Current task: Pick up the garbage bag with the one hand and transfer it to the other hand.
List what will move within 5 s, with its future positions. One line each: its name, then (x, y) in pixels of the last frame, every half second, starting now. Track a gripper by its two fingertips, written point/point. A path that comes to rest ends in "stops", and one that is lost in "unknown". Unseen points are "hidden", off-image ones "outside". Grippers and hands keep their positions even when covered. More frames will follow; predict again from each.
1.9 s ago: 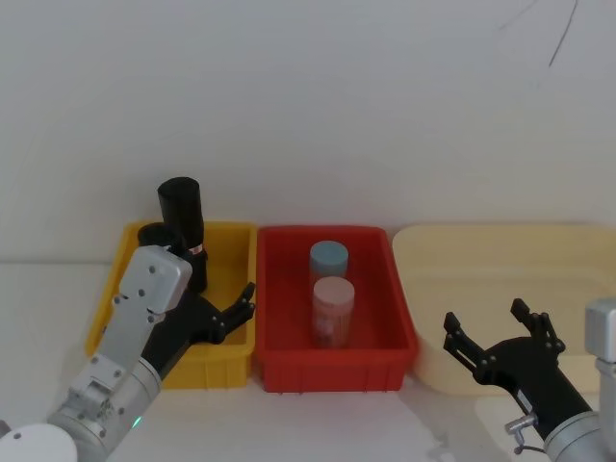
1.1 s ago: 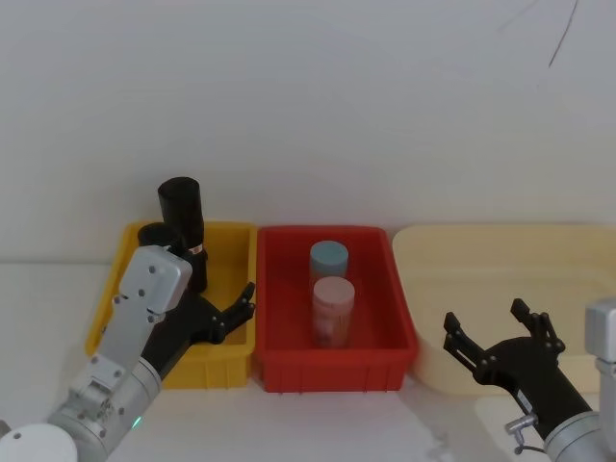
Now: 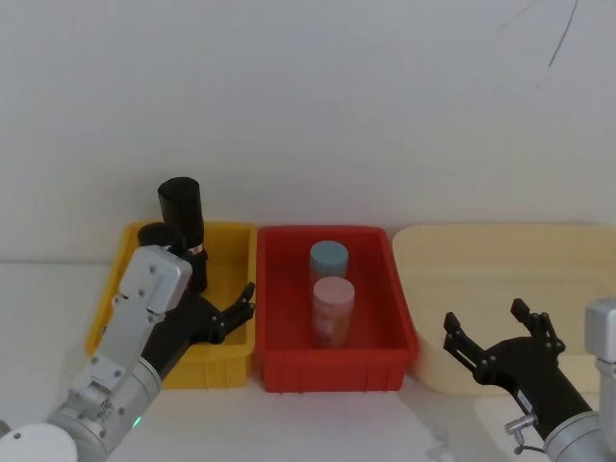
black garbage bag roll: (167, 284) (167, 284) (167, 284) (167, 284) (167, 284) (167, 284) (167, 284) (169, 283) (176, 279) (183, 276) (186, 269)
robot's left gripper: (195, 253)/(254, 286) (196, 255)/(255, 289) (213, 267)/(271, 305) (179, 279)/(240, 313) (117, 277)/(183, 306) (110, 273)/(173, 300) (121, 267)/(180, 291) (144, 252)/(199, 275) (171, 247)/(217, 267) (188, 249)/(215, 261) (192, 245)/(215, 256)

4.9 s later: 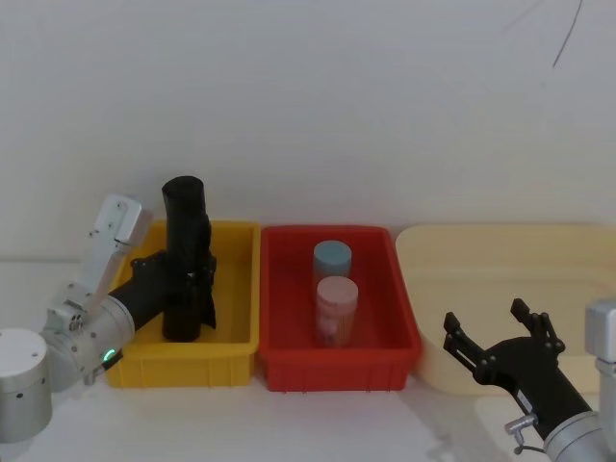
black garbage bag roll: (186, 274) (187, 247) (199, 233) (227, 229) (253, 215) (262, 205) (264, 202) stops
robot's left gripper: (191, 248)/(215, 259) (192, 218)/(215, 229) (202, 199)/(226, 212) (239, 203)/(261, 218) (269, 186)/(291, 203) (277, 175)/(299, 192) (280, 172)/(302, 190) stops
robot's right gripper: (449, 316)/(513, 301) (449, 316)/(513, 301) (449, 316)/(513, 301) (449, 316)/(513, 301) (449, 316)/(513, 301) (446, 309)/(510, 294) (416, 283)/(478, 262) (362, 288)/(421, 261) (322, 293)/(378, 260) (286, 293)/(341, 255) (255, 289)/(308, 248)

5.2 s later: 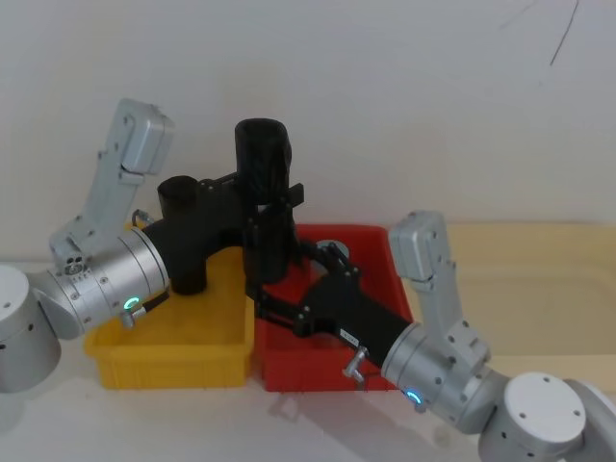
black garbage bag roll: (265, 200) (265, 200) (265, 200) (262, 200) (263, 201) (297, 202) (359, 200) (435, 195) (495, 207) (516, 252) (523, 278)
robot's left gripper: (280, 171)/(302, 188) (280, 171)/(302, 188) (280, 171)/(302, 188) (280, 171)/(302, 188) (277, 168)/(307, 192) (267, 161)/(316, 200) stops
robot's right gripper: (248, 283)/(299, 243) (236, 263)/(286, 224) (226, 250)/(274, 214) (232, 238)/(259, 217) (231, 237)/(258, 217) (256, 234)/(284, 217) (323, 230)/(351, 217) (402, 216)/(431, 206) (475, 228)/(506, 220) (490, 250)/(530, 241) (486, 260)/(545, 246)

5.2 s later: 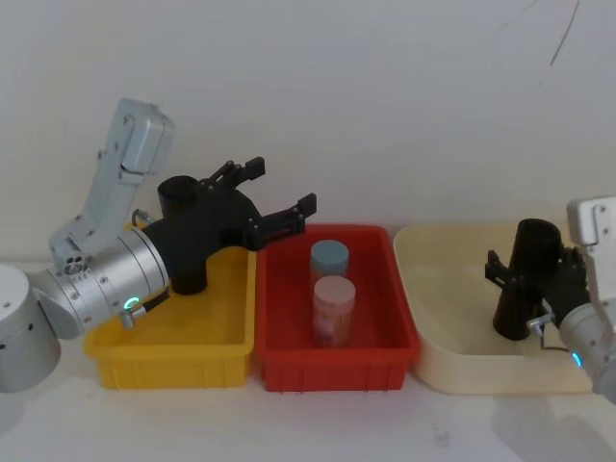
robot's right gripper: (490, 254)/(550, 241) (530, 234)/(597, 225) (548, 252)/outside (519, 272)/(586, 259) (456, 310)/(515, 288) (402, 326)/(456, 298) (360, 322)/(411, 291) (325, 318)/(372, 285) (309, 312)/(356, 279) (304, 306)/(349, 275) (305, 301)/(339, 278)

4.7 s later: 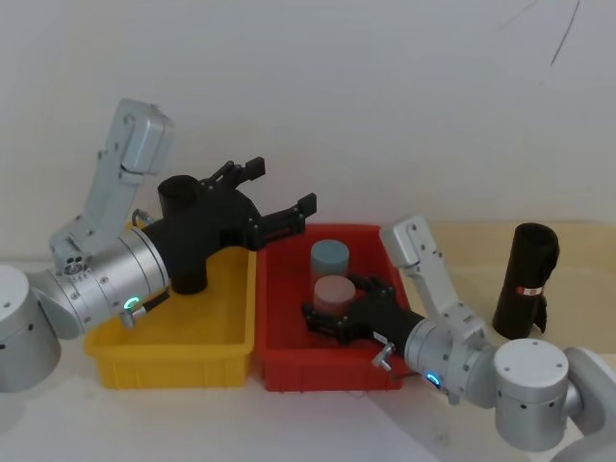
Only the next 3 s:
toothpick jar with pink lid: (333, 312) (331, 311) (346, 299) (397, 243) (434, 212) (444, 244) (444, 308)
robot's right gripper: (303, 306)/(346, 276) (306, 300)/(337, 279) (323, 285)/(355, 267) (377, 224)/(413, 211) (417, 185)/(455, 176) (423, 216)/(460, 207) (415, 245)/(469, 228)

